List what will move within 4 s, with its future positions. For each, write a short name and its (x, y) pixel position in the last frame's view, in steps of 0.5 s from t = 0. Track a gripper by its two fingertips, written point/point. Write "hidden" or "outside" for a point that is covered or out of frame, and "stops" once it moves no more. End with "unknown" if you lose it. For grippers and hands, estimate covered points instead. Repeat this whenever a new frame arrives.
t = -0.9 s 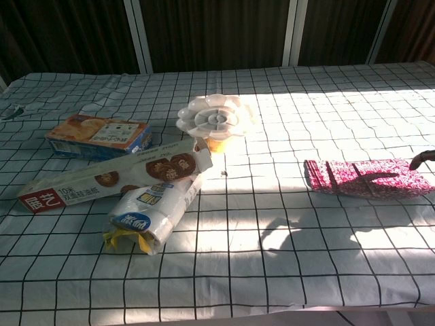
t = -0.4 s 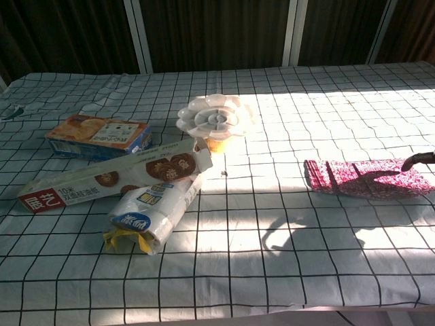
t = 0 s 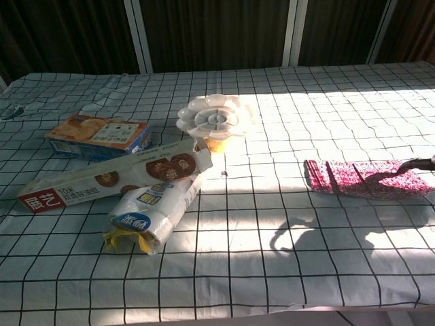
pink speckled cloth: (405, 177) (425, 182) hidden hidden hidden hidden hidden hidden hidden
pink speckled cloth: (398, 179) (398, 179) (398, 179) (398, 179) (400, 177) (411, 169) (428, 158) (431, 156) (431, 156)
black robot gripper: (398, 173)/(417, 191) outside outside (418, 173)/(434, 198) (410, 174)/(424, 193) (414, 169)/(424, 182) (430, 161)/(434, 171) outside outside

